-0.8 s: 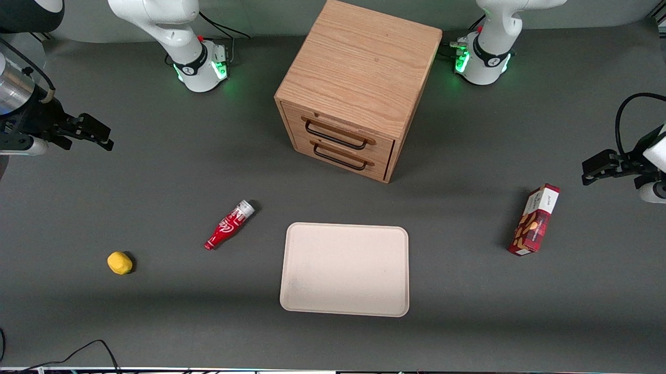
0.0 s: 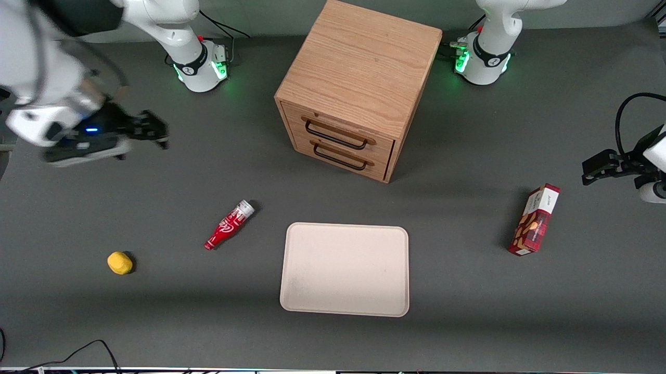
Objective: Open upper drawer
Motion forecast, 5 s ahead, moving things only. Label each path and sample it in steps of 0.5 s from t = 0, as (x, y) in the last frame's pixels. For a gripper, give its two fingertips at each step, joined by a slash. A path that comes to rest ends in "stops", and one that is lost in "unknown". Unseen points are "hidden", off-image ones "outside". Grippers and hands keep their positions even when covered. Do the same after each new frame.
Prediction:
wooden upper drawer with black handle: (354, 91) (354, 91) (354, 91) (354, 91) (353, 93) (351, 99) (347, 108) (342, 121) (331, 145) (322, 164) (319, 170)
gripper: (123, 156)/(163, 147) (257, 139)/(287, 114) (306, 153)/(326, 124) (315, 159)/(330, 130) (317, 168)/(331, 139) (317, 174)/(330, 145) (314, 182)/(326, 152) (303, 201)/(314, 170) (284, 226)/(296, 194) (270, 250)/(284, 218) (259, 261)/(276, 228)

